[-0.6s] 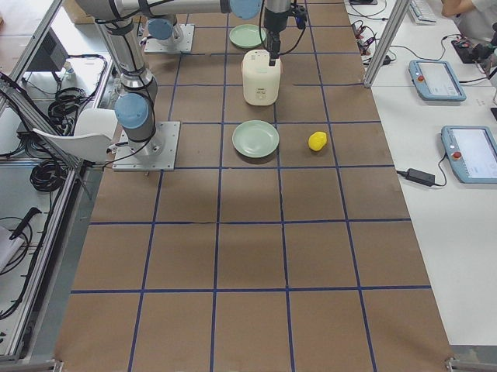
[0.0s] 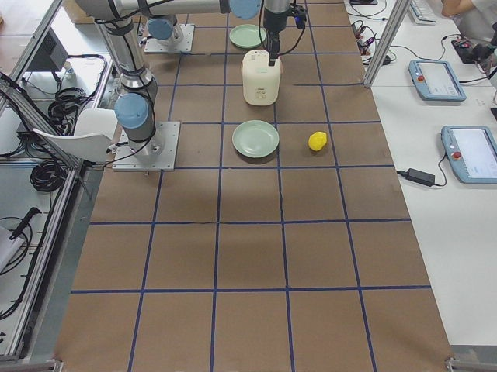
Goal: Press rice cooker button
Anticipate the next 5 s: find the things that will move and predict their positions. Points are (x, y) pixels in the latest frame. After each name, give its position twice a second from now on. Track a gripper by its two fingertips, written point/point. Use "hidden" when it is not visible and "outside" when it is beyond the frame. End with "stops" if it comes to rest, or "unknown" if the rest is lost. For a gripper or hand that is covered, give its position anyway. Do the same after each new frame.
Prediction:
black robot gripper: (272, 66)/(272, 64) (272, 65)/(272, 64) (271, 65)/(271, 63) (271, 64)/(271, 63) (271, 64)/(271, 62) (271, 63)/(271, 62) (270, 59)/(270, 58) (269, 53)/(269, 52) (268, 47)/(268, 46) (265, 49)/(265, 47) (265, 57)/(265, 56)

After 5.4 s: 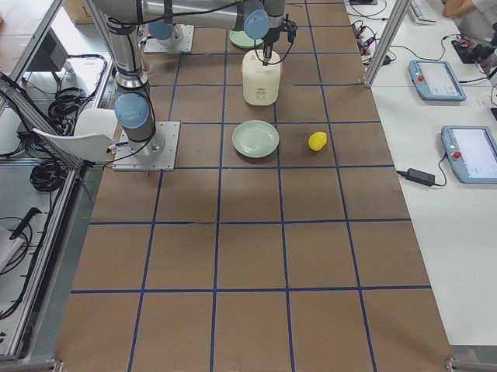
cream rice cooker lid: (262, 62) (262, 62) (262, 62) (262, 61) (262, 60) (260, 37) stops
black robot gripper: (266, 65)/(266, 64) (264, 67)/(264, 66) (263, 68)/(263, 67) (264, 66)/(264, 65) (265, 64)/(265, 63) (275, 56)/(275, 55) (277, 59)/(277, 58) (277, 64)/(277, 63) (278, 69)/(278, 67) stops

